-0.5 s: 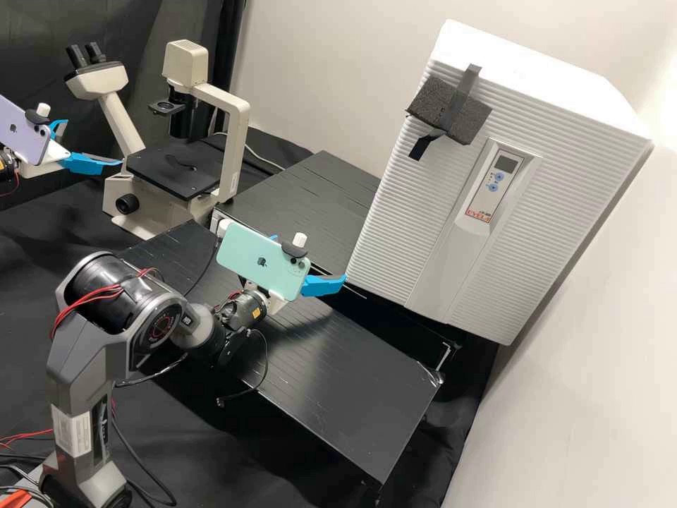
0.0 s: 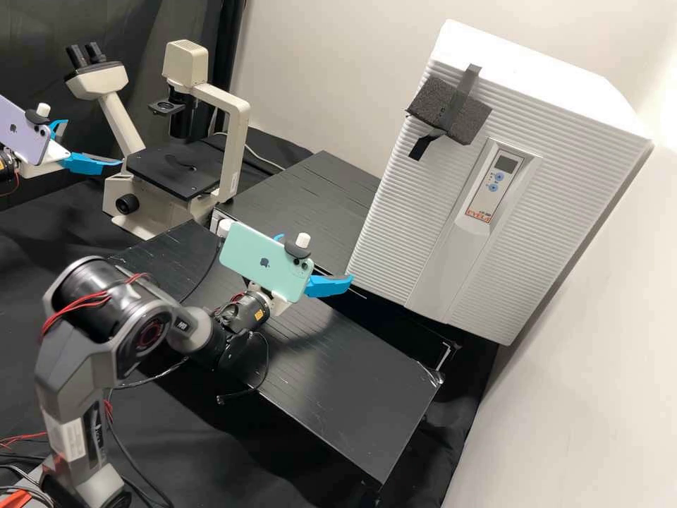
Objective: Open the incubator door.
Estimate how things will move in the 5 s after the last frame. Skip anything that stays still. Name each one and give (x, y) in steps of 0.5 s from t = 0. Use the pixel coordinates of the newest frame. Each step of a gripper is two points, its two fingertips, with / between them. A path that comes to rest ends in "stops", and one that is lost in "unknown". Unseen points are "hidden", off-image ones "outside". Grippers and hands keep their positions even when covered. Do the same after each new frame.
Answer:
robot's right gripper: (353, 284)/(277, 238) (397, 253)/(321, 194) (428, 235)/(355, 173) (430, 226)/(360, 164) (423, 227)/(355, 168) (428, 218)/(390, 181) (427, 215)/(389, 177) (425, 214)/(386, 178) (423, 212)/(383, 178) (423, 215)/(382, 181) (424, 227)/(379, 192)

